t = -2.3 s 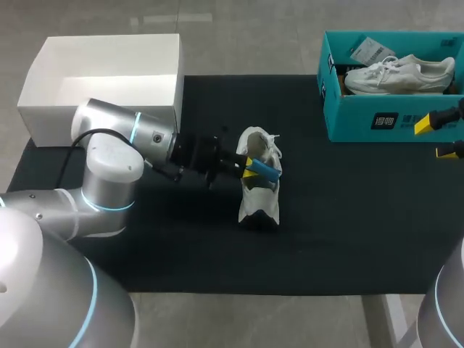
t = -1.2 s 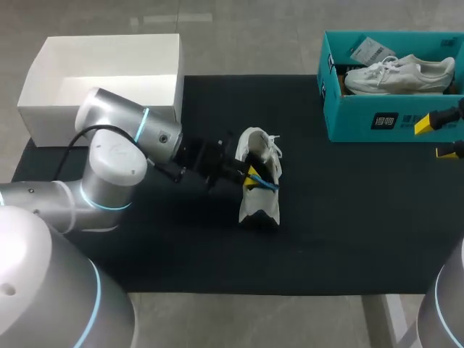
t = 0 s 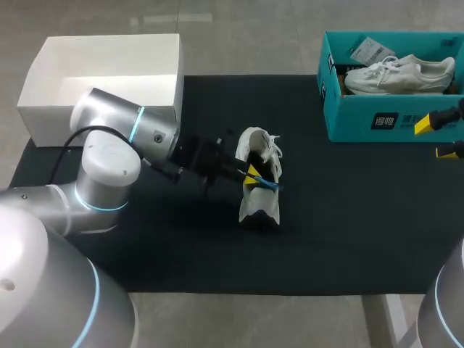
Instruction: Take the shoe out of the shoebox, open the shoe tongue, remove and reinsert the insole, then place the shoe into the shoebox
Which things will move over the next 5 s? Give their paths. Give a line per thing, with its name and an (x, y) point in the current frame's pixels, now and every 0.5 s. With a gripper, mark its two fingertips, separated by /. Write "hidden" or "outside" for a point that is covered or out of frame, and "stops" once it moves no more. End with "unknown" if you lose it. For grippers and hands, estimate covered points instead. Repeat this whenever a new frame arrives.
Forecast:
left gripper: (262, 178)/(260, 182) (260, 173)/(259, 178) (263, 166)/(256, 182) (263, 169)/(258, 181) (263, 174)/(260, 179) (262, 175)/(258, 182) (261, 175)/(255, 189) (261, 181)/(258, 186) (265, 167)/(256, 178) (268, 153)/(254, 170) (264, 161)/(255, 169)

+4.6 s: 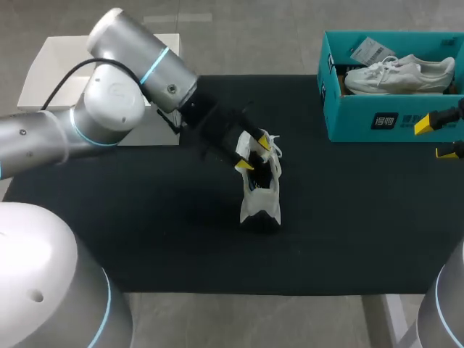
left gripper: (269, 150)/(254, 169) (263, 164)/(256, 169) (259, 175)/(255, 176) (255, 185)/(252, 185) (255, 189)/(251, 189) (258, 196)/(254, 196) (261, 203)/(257, 203) (262, 203)/(258, 203) (263, 206)/(259, 206) (262, 202)/(259, 202) (263, 199)/(260, 199)

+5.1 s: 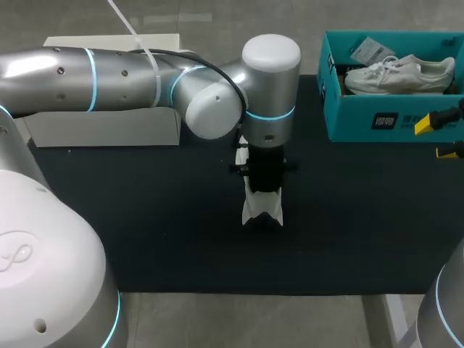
left gripper: (264, 200)/(260, 200) (266, 201)/(263, 201) (265, 181)/(261, 181) (270, 177)/(249, 177) (282, 176)/(241, 178) (284, 174)/(240, 177) (283, 172)/(239, 175) (283, 170)/(238, 174) (283, 168)/(238, 173) (280, 148)/(239, 153) (270, 135)/(247, 137)

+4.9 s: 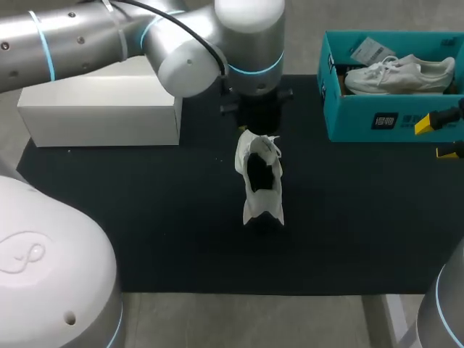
left gripper: (272, 133)/(244, 135) (265, 145)/(260, 146) (258, 167)/(254, 167) (258, 151)/(254, 153) (254, 149)/(250, 151) (251, 144)/(246, 150) (252, 142)/(246, 161) (257, 159)/(254, 191) (260, 165)/(261, 201) (262, 183)/(266, 222) (262, 190)/(264, 227)

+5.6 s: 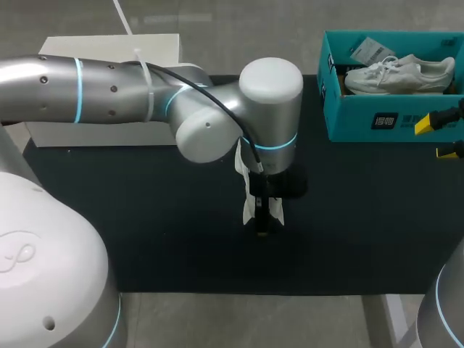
white sneaker with black logo: (261, 179) (260, 179) (258, 170) (263, 131) (267, 75) (264, 64) (255, 52) (225, 27) (188, 12) (162, 12) (132, 13)
left gripper: (262, 198)/(262, 234) (263, 211)/(262, 230) (264, 212)/(263, 220) (273, 173)/(272, 181) (276, 117)/(276, 125) (273, 106)/(273, 114) (263, 95)/(263, 103) (233, 67)/(233, 74) (198, 48)/(199, 55) (161, 50)/(161, 57) (125, 48)/(123, 54)

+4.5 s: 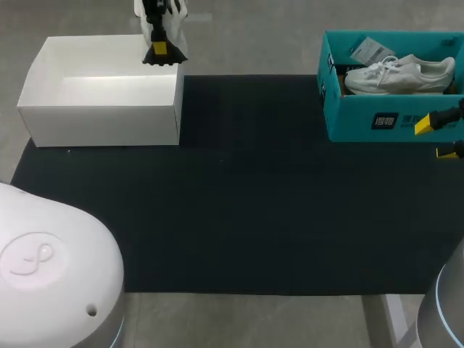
white sneaker with black logo: (162, 12) (132, 13) (101, 13) (87, 15) (75, 20) (64, 25) (62, 23) (63, 24) (66, 28) (73, 46) (82, 60)
left gripper: (161, 50)/(161, 57) (125, 48)/(123, 54) (88, 45)/(86, 51) (73, 48)/(70, 54) (53, 52)/(48, 57) (27, 54)/(21, 59) (23, 51)/(17, 55) (21, 49)/(15, 53) (13, 46)/(5, 49) (13, 51)/(6, 52) (23, 56)/(16, 56)

